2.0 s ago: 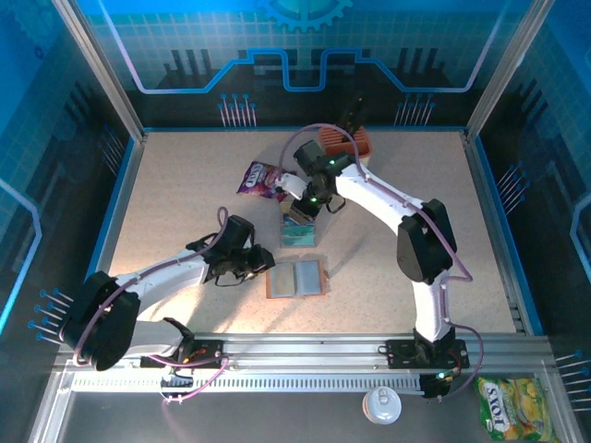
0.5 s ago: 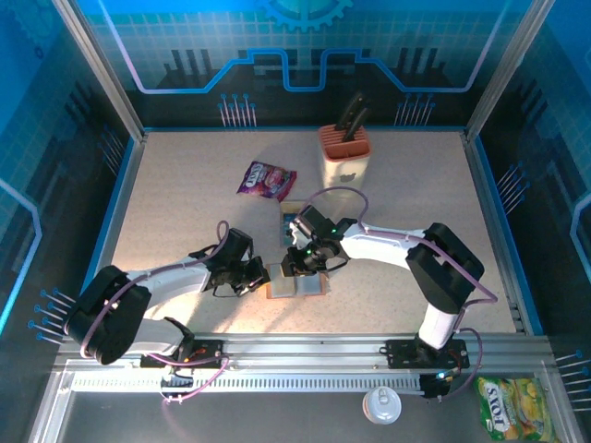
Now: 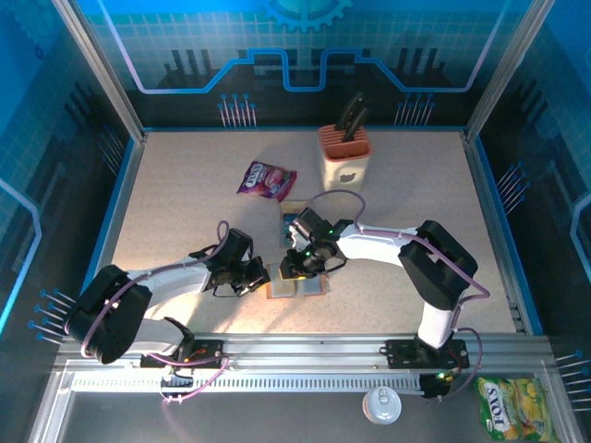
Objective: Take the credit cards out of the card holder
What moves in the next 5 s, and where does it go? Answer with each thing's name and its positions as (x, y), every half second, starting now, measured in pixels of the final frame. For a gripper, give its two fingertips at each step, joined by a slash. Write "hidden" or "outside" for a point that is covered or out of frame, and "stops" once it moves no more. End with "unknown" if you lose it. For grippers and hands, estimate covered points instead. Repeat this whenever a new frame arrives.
robot's left gripper: (268, 282)/(268, 282) (268, 282)/(268, 281) (268, 282)/(268, 281) (268, 282)/(268, 282) (268, 277)/(269, 277) (273, 275)/(277, 272) (274, 281)/(283, 276) (278, 279)/(284, 275) (285, 269)/(290, 266) (294, 273)/(298, 270) (301, 271)/(304, 269)
robot's right gripper: (284, 278)/(292, 278) (283, 281)/(290, 281) (286, 282)/(294, 282) (288, 283)/(296, 283) (289, 282)/(296, 283) (290, 281)/(296, 283) (291, 280)/(295, 282) (290, 280)/(295, 282) (294, 271)/(299, 273) (304, 266)/(309, 268) (316, 258)/(321, 260)

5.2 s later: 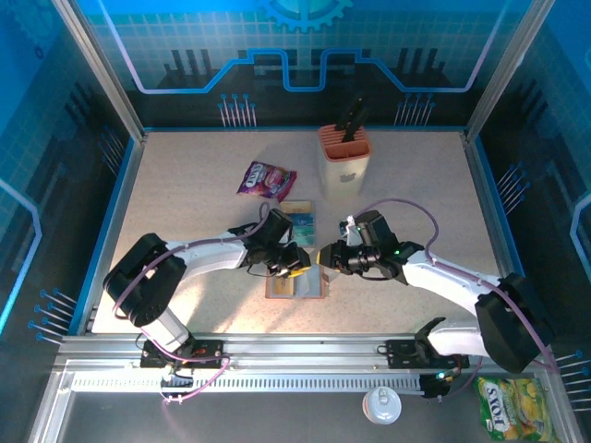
robot's left gripper: (303, 271)/(309, 267) (305, 266)/(315, 260) (294, 264)/(304, 259) (274, 272)/(283, 266) (272, 274)/(275, 271) (273, 276)/(274, 276) (272, 279)/(273, 279) (272, 280)/(273, 279) (271, 280)/(272, 279) (271, 276)/(273, 275) (271, 283)/(271, 283)
robot's right gripper: (318, 260)/(324, 263) (319, 261)/(325, 263) (308, 264)/(314, 266) (290, 271)/(296, 272) (292, 278)/(298, 280) (292, 279)/(299, 281) (286, 274)/(293, 276) (285, 277)/(291, 279) (289, 279)/(295, 280) (286, 275)/(293, 276) (284, 276)/(290, 277)

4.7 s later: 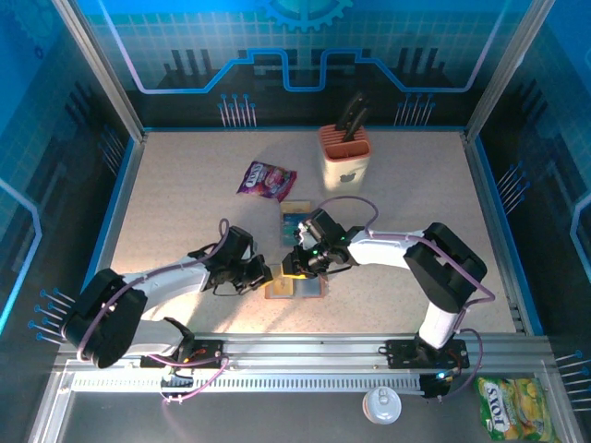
robot's right gripper: (284, 274)/(290, 275) (285, 278)/(292, 279) (289, 279)/(296, 280) (287, 278)/(294, 279) (283, 279)/(290, 281) (287, 280)/(294, 281) (287, 276)/(294, 277) (292, 280)/(299, 281) stops

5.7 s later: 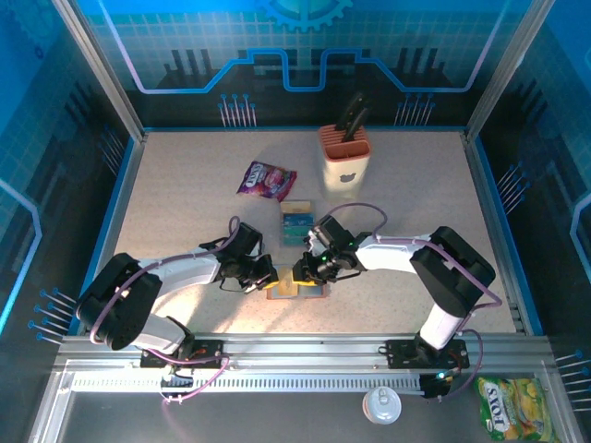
yellow credit card: (287, 281) (287, 281) (287, 281) (295, 281) (303, 281) (303, 267) (306, 260) (303, 229) (300, 203) stops
robot's left gripper: (276, 282)/(277, 282) (276, 282)/(277, 282) (276, 282)/(277, 282) (276, 282)/(277, 282) (276, 282)/(277, 282) (274, 282)/(277, 280) (271, 277)/(275, 275) (264, 276)/(269, 273) stops
robot's right gripper: (294, 280)/(300, 282) (292, 280)/(297, 282) (294, 282)/(296, 282) (301, 281)/(303, 281) (309, 282)/(310, 283) (309, 268)/(309, 268) (309, 260)/(309, 259) (308, 222)/(308, 221) (305, 202)/(305, 202) (304, 206)/(304, 205) (301, 201)/(302, 196)

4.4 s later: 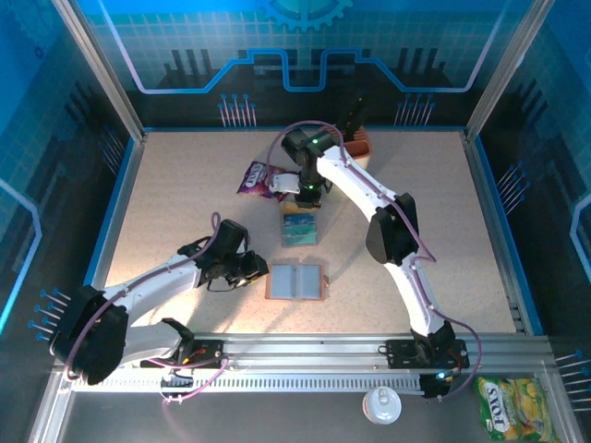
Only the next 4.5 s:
robot's left gripper: (261, 275)/(266, 272) (261, 275)/(266, 272) (260, 273)/(266, 270) (257, 266)/(263, 263) (235, 256)/(252, 250) (204, 242)/(236, 233) (174, 226)/(206, 215) (167, 223)/(199, 214) (182, 210)/(213, 205) (193, 205)/(224, 205)
robot's right gripper: (304, 207)/(304, 206) (302, 203)/(303, 198) (301, 199)/(302, 193) (307, 218)/(309, 211) (316, 230)/(322, 215) (335, 233)/(359, 210) (381, 217)/(413, 211) (391, 205)/(422, 204) (386, 204)/(417, 201) (384, 206)/(415, 202)

